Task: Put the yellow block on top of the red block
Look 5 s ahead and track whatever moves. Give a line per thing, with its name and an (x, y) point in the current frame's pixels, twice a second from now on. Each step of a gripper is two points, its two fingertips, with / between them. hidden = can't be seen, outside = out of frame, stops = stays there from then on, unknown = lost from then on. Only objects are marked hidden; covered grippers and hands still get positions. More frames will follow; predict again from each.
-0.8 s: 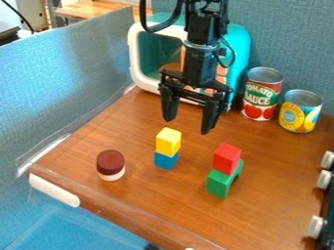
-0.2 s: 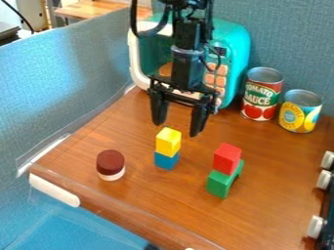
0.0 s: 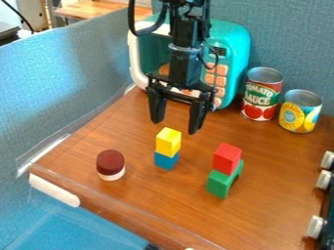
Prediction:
yellow block: (169, 141) (169, 141) (169, 141) (169, 133) (169, 124) (174, 119) (202, 127) (230, 135) (233, 137) (230, 138) (227, 139)
black robot gripper: (157, 123)/(192, 134) (152, 124)/(186, 134) (152, 126)/(185, 135) (153, 124)/(183, 131) (154, 121)/(181, 127) (161, 121)/(185, 126) (188, 128)/(213, 135) (216, 136)/(240, 145) (218, 138)/(243, 147) (215, 138)/(240, 147) (211, 139)/(238, 149)

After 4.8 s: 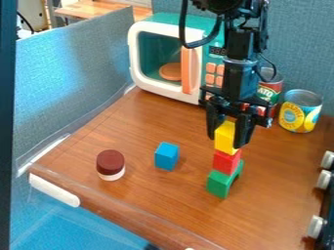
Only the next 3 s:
yellow block: (228, 138) (226, 142) stops
black robot gripper: (213, 138)/(238, 148) (209, 141)/(237, 152) (207, 139)/(239, 150) (201, 121)/(240, 132) (172, 94)/(211, 104) (136, 113)/(171, 120) (145, 119)/(180, 127)

